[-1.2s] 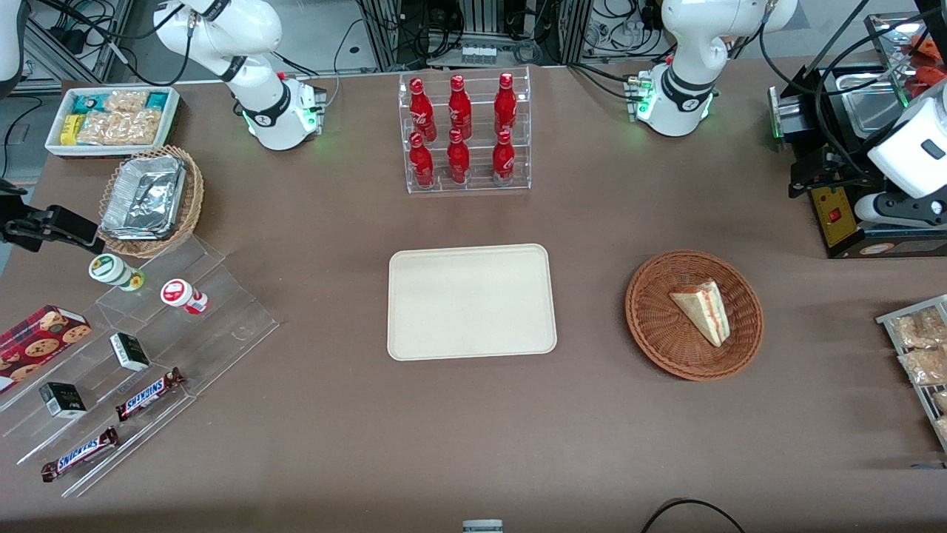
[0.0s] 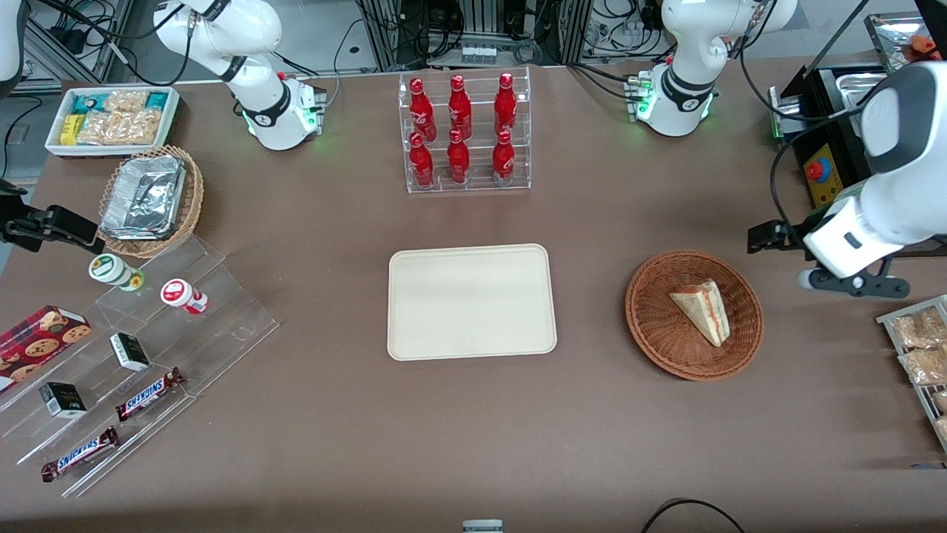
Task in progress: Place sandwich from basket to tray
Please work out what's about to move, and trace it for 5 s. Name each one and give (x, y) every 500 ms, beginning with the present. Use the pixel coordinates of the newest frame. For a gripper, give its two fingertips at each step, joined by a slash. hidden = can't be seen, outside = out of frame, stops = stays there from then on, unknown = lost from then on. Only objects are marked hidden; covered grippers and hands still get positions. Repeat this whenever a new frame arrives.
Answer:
triangular sandwich: (704, 311) (704, 311) (704, 311) (704, 311) (704, 311) (704, 311) (704, 311) (704, 311) (707, 308) (696, 302) (634, 296)
gripper: (751, 248)/(804, 254) (733, 267)/(781, 271) (722, 282)/(768, 278) (703, 302)/(743, 287) (696, 305)/(730, 286) (697, 304)/(728, 283) (692, 309)/(722, 287) (692, 310)/(714, 293) (698, 301)/(708, 294) (707, 291)/(713, 287) (633, 282)/(640, 280)

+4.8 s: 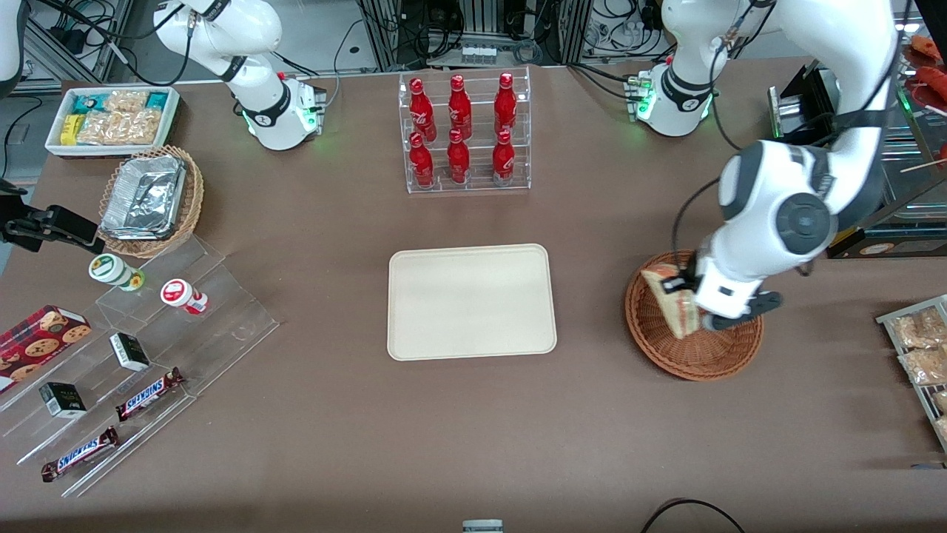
triangular sandwich: (675, 299) (587, 293) (518, 300) (478, 303) (469, 306) stops
gripper: (670, 287)/(677, 284) (587, 277)/(594, 276) (511, 284)/(519, 283) (469, 290)/(476, 290) (465, 293)/(472, 293) (455, 297)/(480, 294) (442, 300)/(484, 296) (490, 321)/(538, 313) (573, 329)/(622, 323) (661, 303)/(712, 304) (725, 246)/(781, 248)

